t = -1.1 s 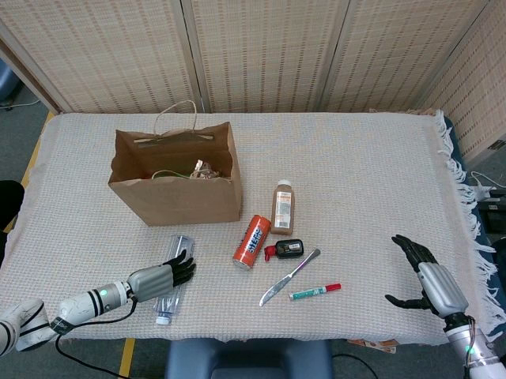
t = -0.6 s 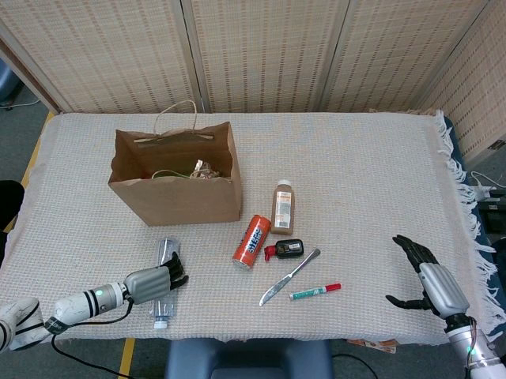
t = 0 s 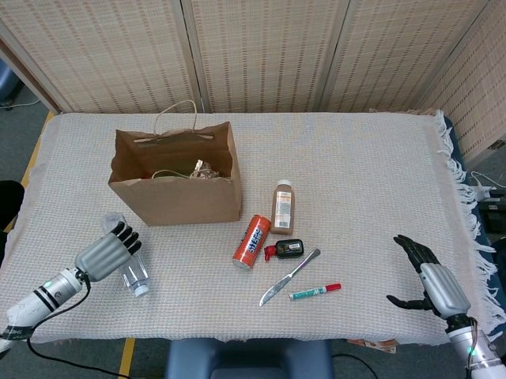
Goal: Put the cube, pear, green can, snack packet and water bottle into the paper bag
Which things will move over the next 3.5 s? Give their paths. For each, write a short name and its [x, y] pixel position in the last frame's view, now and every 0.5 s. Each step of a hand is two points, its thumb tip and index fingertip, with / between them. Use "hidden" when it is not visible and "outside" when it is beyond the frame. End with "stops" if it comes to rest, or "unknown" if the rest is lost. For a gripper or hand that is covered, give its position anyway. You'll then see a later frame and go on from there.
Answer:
clear plastic water bottle: [126, 253] [91, 206] [55, 167] [75, 138] [145, 159] [176, 169] [176, 167] [143, 171]
left robot hand: [126, 261]/[140, 244] [88, 221]/[90, 186] [69, 174]/[57, 151] [96, 146]/[89, 121] [160, 172]/[152, 136] [186, 186]/[176, 140] [183, 189]/[174, 141] [151, 182]/[136, 130]

